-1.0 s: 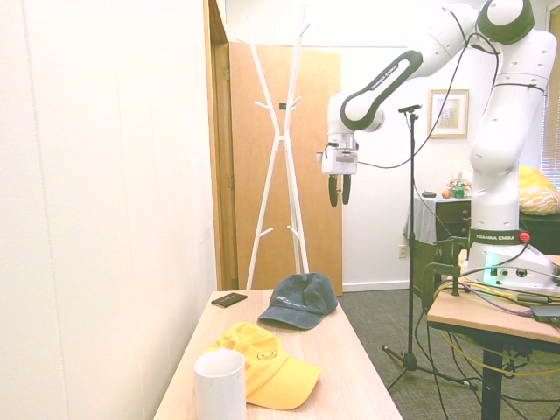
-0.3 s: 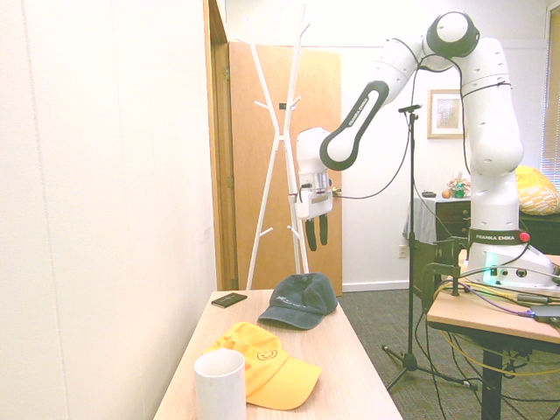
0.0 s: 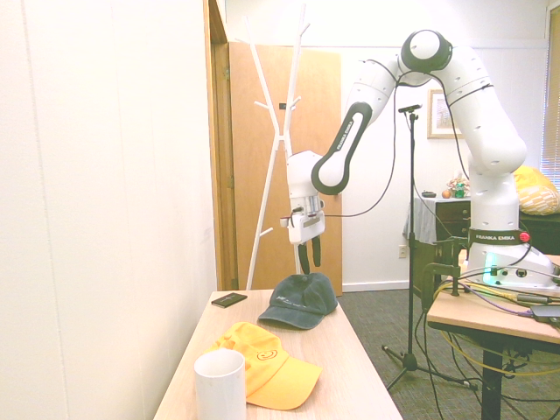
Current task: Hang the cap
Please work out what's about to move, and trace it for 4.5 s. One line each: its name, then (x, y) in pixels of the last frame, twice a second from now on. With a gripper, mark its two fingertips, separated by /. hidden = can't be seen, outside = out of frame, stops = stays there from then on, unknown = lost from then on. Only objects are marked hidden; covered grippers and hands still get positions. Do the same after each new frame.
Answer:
dark blue baseball cap: (299, 301) (299, 301) (299, 301) (298, 296) (286, 261) (269, 178) (278, 125) (286, 99) (294, 113) (304, 130)
robot gripper: (306, 275)/(318, 267) (304, 288)/(315, 280) (307, 285)/(313, 281) (305, 275)/(308, 273) (287, 230)/(290, 229) (273, 149)/(275, 147) (281, 100)/(283, 98) (288, 76)/(291, 74) (296, 90)/(299, 88) (311, 107)/(313, 104)

